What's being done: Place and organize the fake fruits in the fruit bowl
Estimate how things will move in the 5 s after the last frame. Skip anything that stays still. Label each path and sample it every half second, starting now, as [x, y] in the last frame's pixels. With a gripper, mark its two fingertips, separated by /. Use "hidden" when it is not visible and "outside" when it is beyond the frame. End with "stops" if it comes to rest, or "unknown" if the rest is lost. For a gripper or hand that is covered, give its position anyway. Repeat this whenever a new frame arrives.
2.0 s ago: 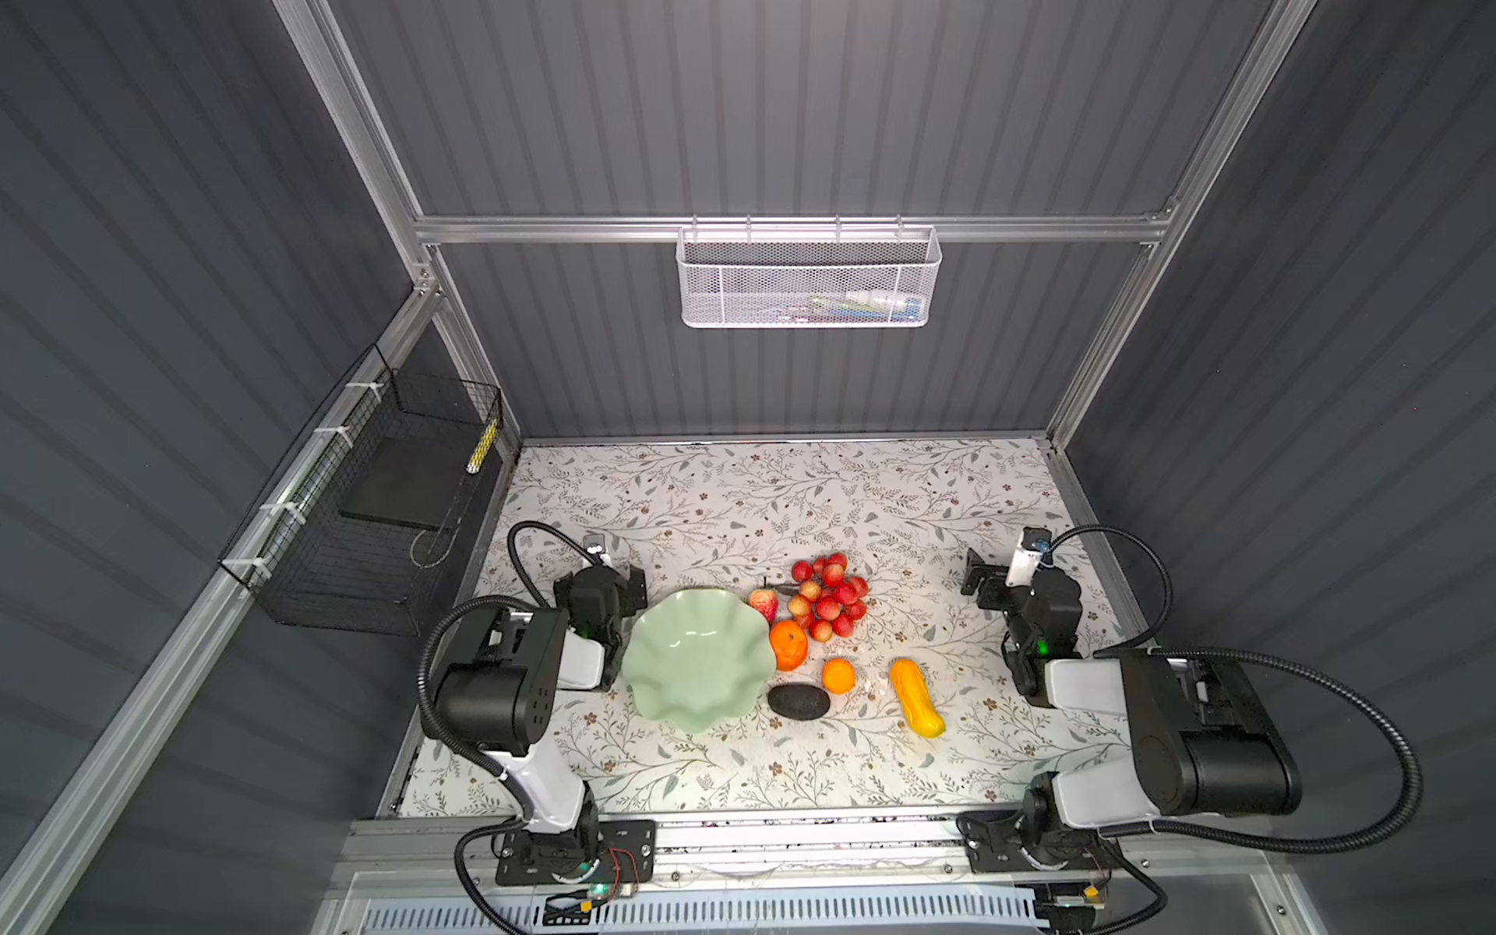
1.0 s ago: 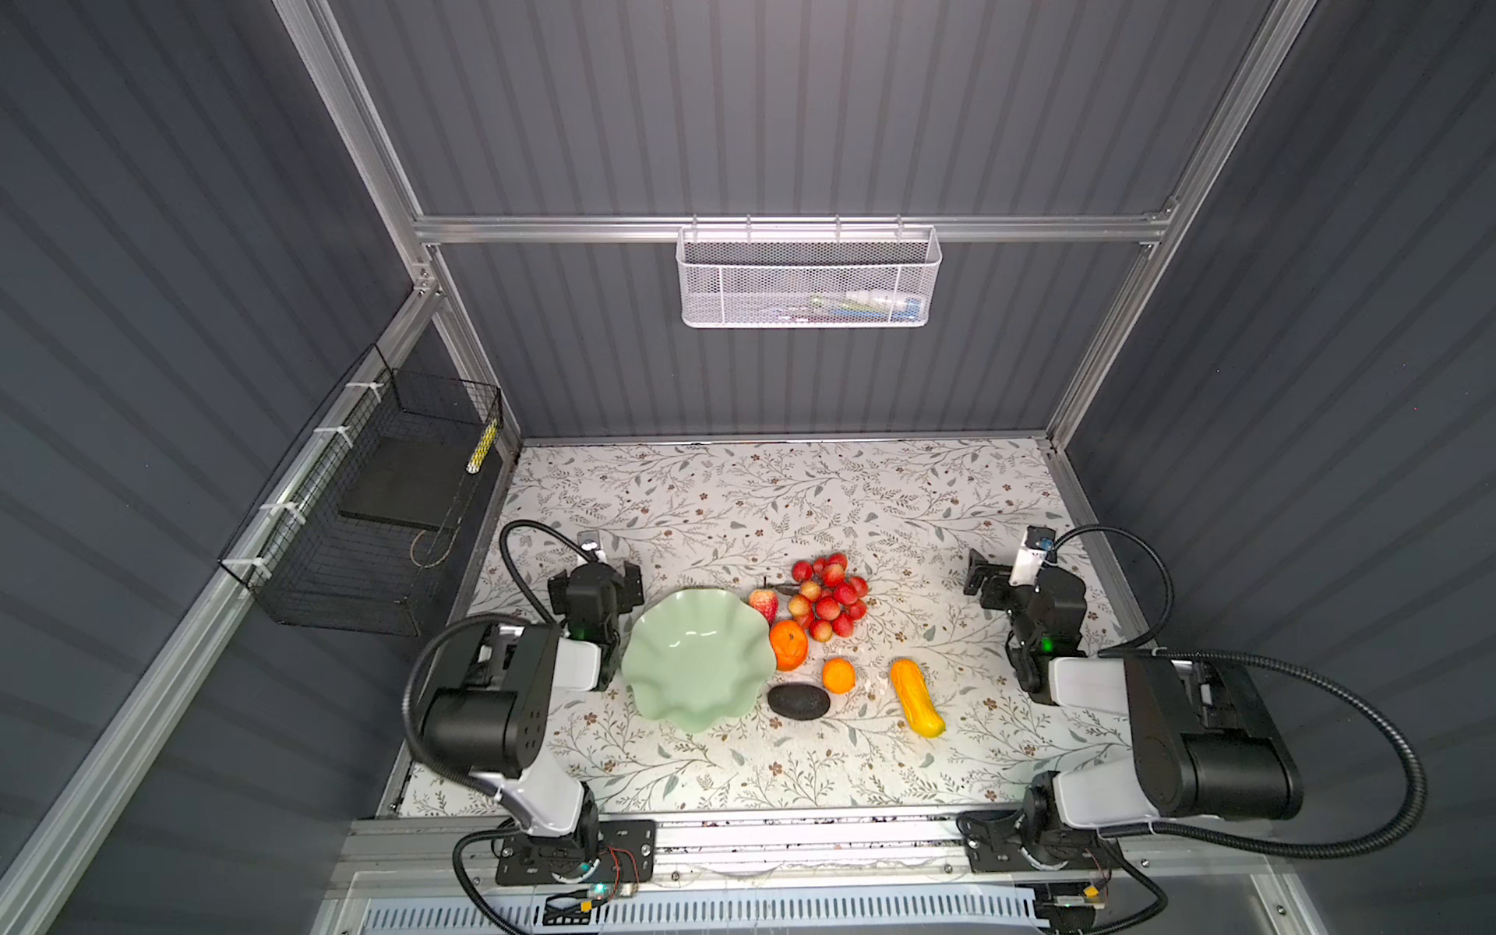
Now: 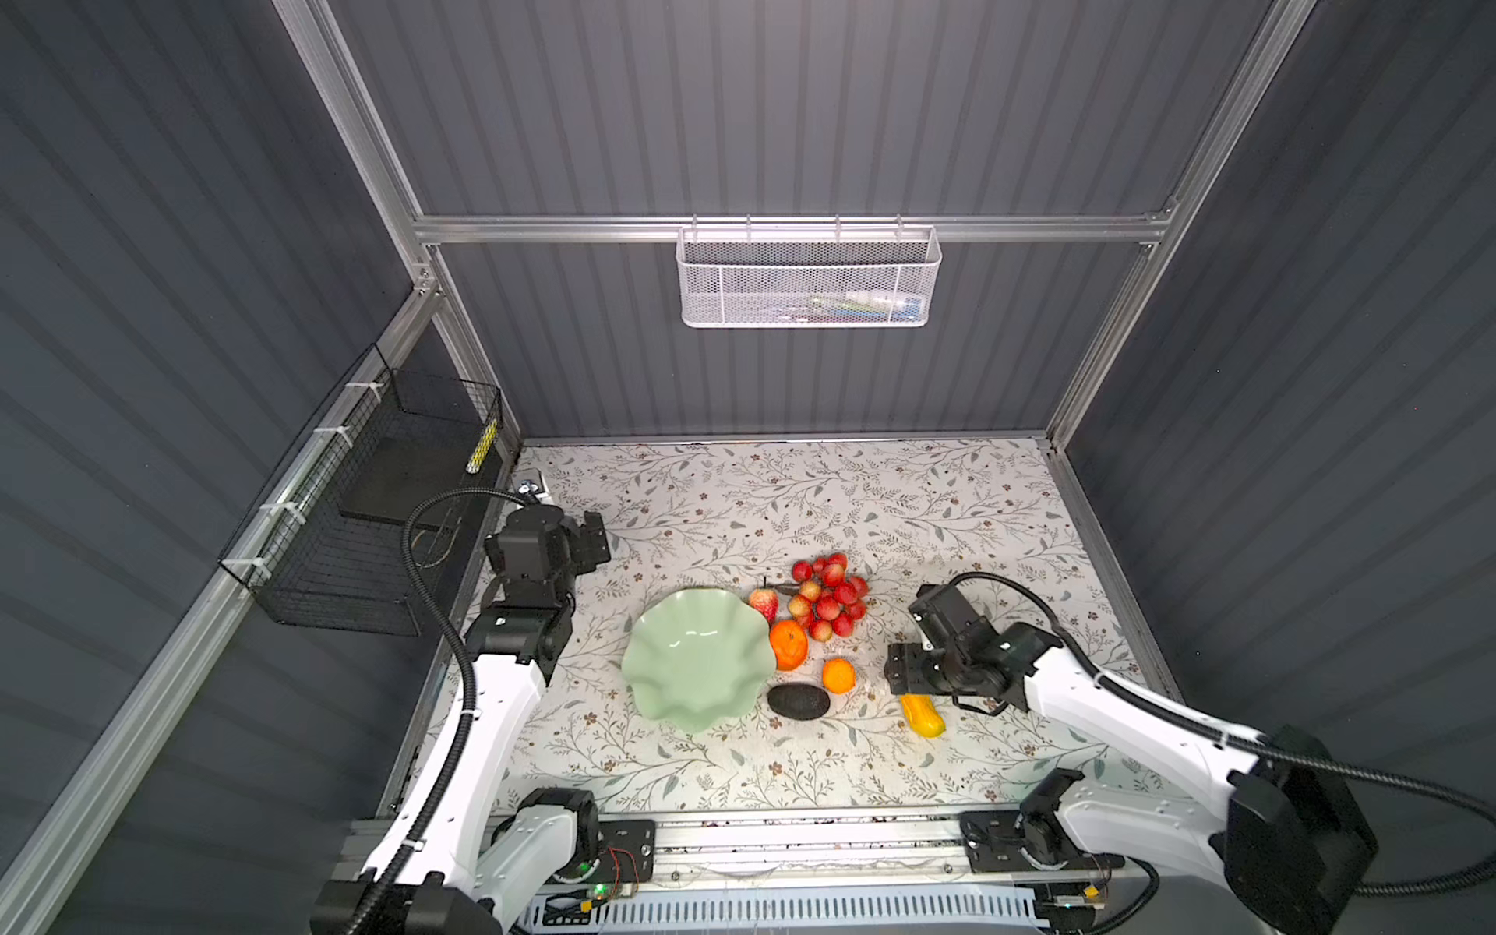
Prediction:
yellow elongated squash: [914, 697] [912, 694] [868, 640] [769, 609] [700, 633] [711, 650] stops
robot's left gripper: [515, 531]/[584, 516] [507, 533]/[578, 517] [506, 533]/[577, 517] [504, 534]/[575, 518] [505, 534]/[576, 518] [507, 533]/[578, 518] [577, 511]/[635, 506] [738, 532]/[783, 546] [740, 576]/[782, 594] [752, 586]/[779, 597] [775, 574]/[785, 578]
robot's right gripper: [887, 671]/[936, 673] [894, 684]/[917, 684] [866, 587]/[890, 586] [727, 599]/[749, 591] [676, 632]/[695, 621] [677, 642]/[711, 621] [773, 538]/[827, 531] [890, 539]/[944, 550] [901, 545]/[954, 558] stops

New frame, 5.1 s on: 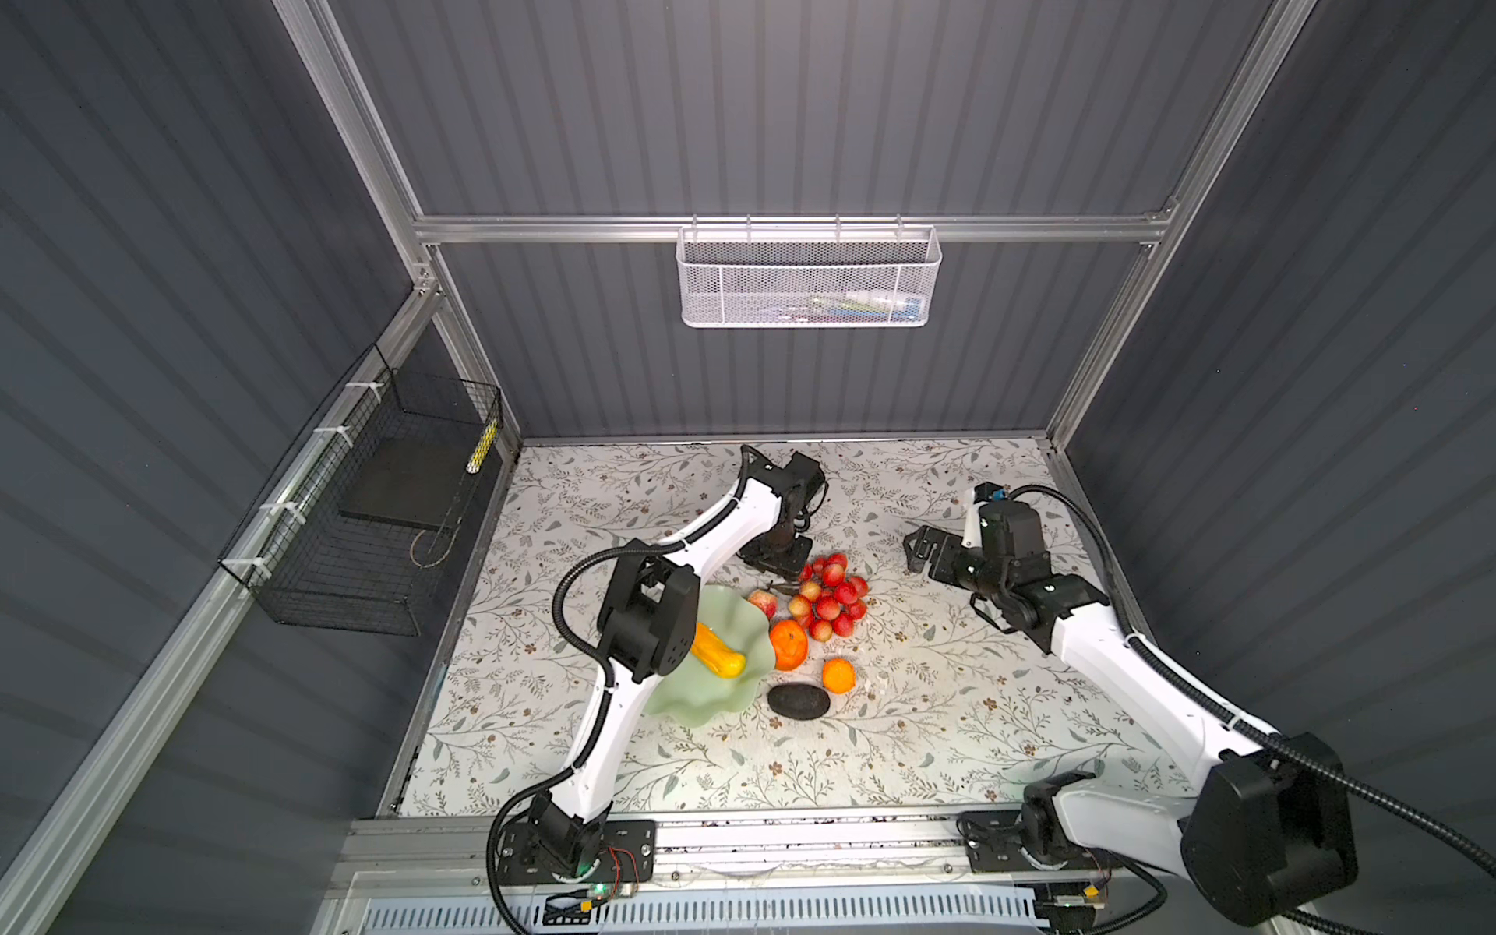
red apple: [760, 603] [760, 603] [761, 604] [767, 594] [755, 562] [693, 632] [680, 672] stops
robot's left gripper: [767, 570]/[792, 579] [740, 582]/[780, 599] [751, 597]/[778, 607] [766, 590]/[784, 596] [751, 513]/[769, 518] [674, 628]/[693, 630] [674, 655]/[692, 656] [657, 657]/[704, 657] [609, 601]/[675, 590] [571, 620]/[636, 597] [555, 627]/[621, 600]
robot's right gripper: [905, 541]/[957, 557] [907, 546]/[957, 562] [907, 546]/[958, 563] [910, 545]/[960, 562] [910, 546]/[960, 563] [889, 578]/[941, 590] [838, 650]/[887, 649] [821, 662]/[862, 660] [826, 663]/[850, 662] [768, 587]/[792, 582] [707, 615]/[730, 605]

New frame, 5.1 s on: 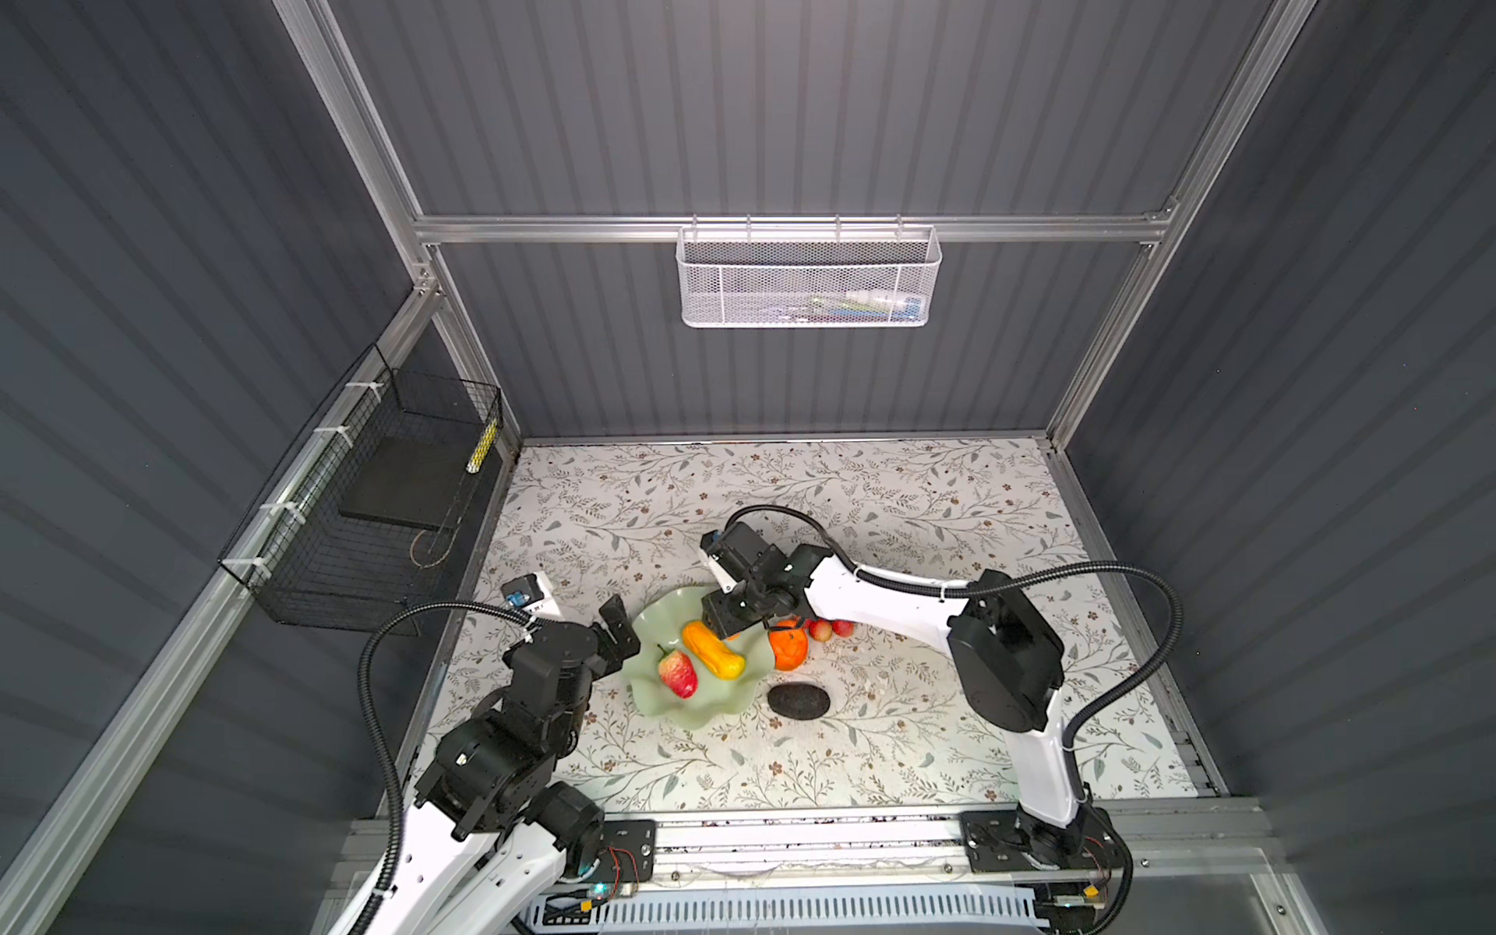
dark avocado: [797, 701] [797, 701] [797, 701] hidden hidden hidden hidden hidden hidden hidden [706, 626]
robot's left gripper: [554, 627]/[619, 600] [580, 614]/[644, 599] [722, 607]/[764, 629] [802, 661]/[831, 703] [795, 674]/[820, 714] [808, 676]/[824, 700] [756, 580]/[779, 600] [709, 564]/[730, 579] [709, 586]/[729, 602] [684, 550]/[732, 574] [604, 534]/[676, 538]
robot's right gripper: [703, 623]/[729, 611] [698, 591]/[746, 568] [836, 546]/[887, 550] [882, 550]/[932, 562] [893, 550]/[941, 565] [896, 548]/[943, 565] [896, 547]/[943, 565] [895, 553]/[942, 571] [894, 555]/[941, 573] [849, 589]/[896, 599] [784, 619]/[830, 635]

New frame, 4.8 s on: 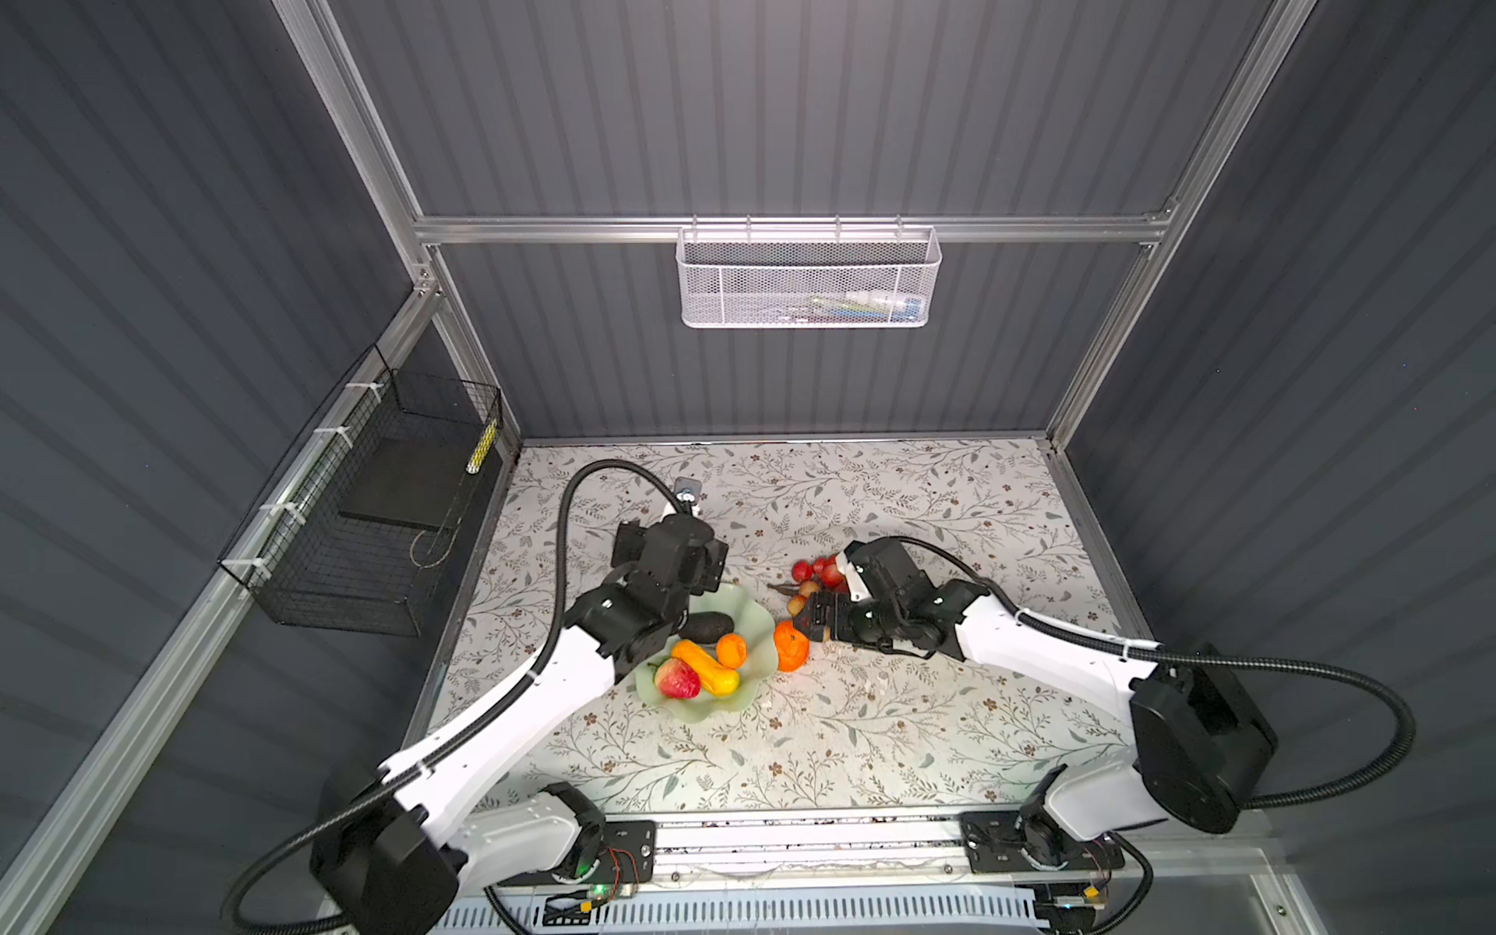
large deep-orange fruit: [790, 643] [790, 643] [787, 649] [790, 652] [791, 657] [792, 666] [792, 668] [794, 676] [796, 683] stops
robot's left gripper: [641, 525]/[706, 539] [578, 554]/[653, 552] [567, 563]/[643, 560] stops
robot's right gripper: [795, 622]/[844, 632] [769, 618]/[813, 639] [769, 631]/[805, 655] [779, 628]/[816, 654] [778, 628]/[813, 654] [792, 634]/[811, 648] [786, 634]/[825, 651] [778, 648]/[816, 664] [791, 642]/[820, 655] [773, 669]/[824, 659] [779, 681]/[816, 669]

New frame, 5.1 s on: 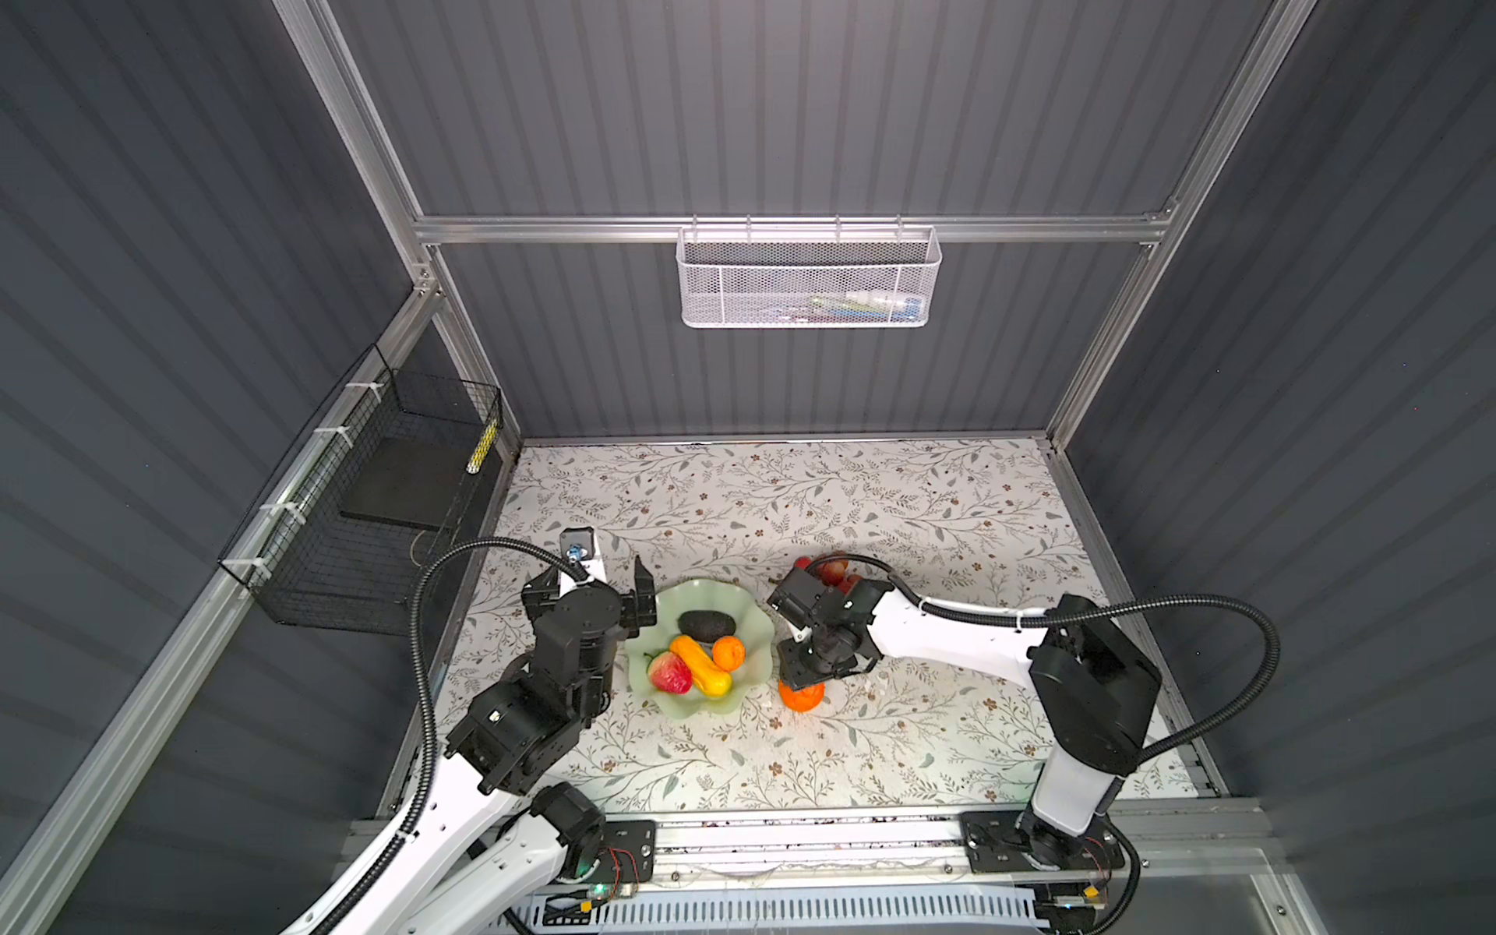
large deep-orange fruit: [802, 687] [768, 635] [714, 623] [703, 632] stops
bunch of red lychees: [825, 594] [825, 594] [825, 594] [825, 594] [826, 592] [831, 588] [823, 575] [786, 567] [744, 615] [745, 646] [736, 652]
robot's right gripper: [784, 678]/[809, 670] [756, 607]/[782, 598] [684, 625]/[724, 608] [775, 551]/[833, 542] [820, 581]/[875, 580] [827, 577]/[847, 577] [836, 544]/[854, 543] [793, 557]/[808, 552] [751, 609]/[765, 602] [725, 632]/[746, 620] [696, 610]/[747, 584]

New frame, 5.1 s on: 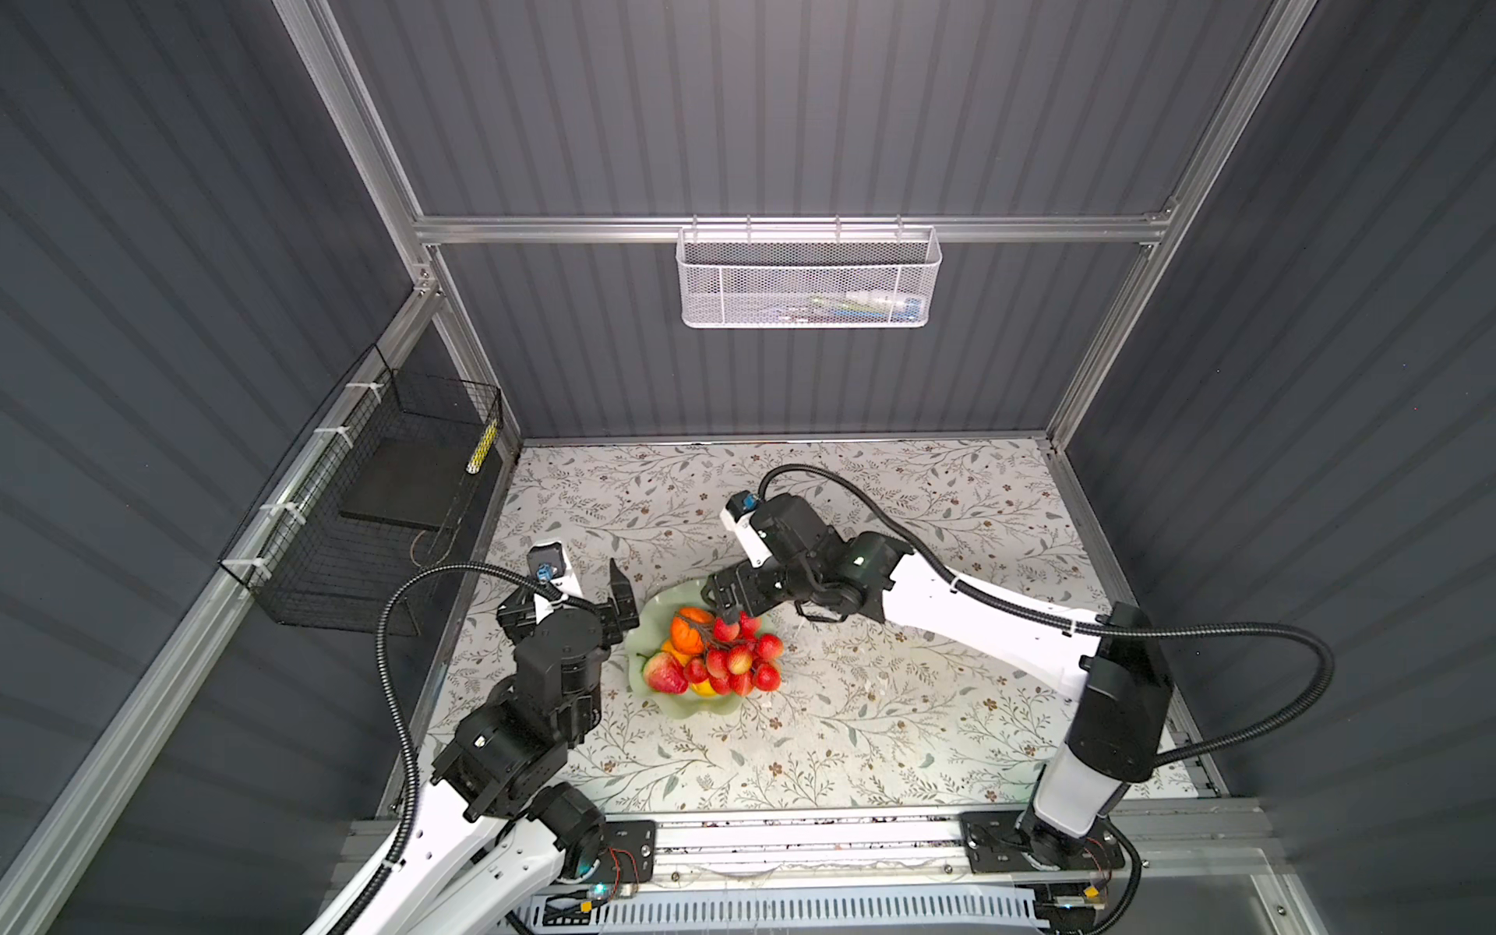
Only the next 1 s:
robot's left gripper: [536, 578]/[614, 563] [521, 600]/[588, 580] [540, 598]/[597, 582]
robot's right gripper: [703, 596]/[755, 570] [946, 531]/[1010, 532] [984, 563]/[1043, 575]

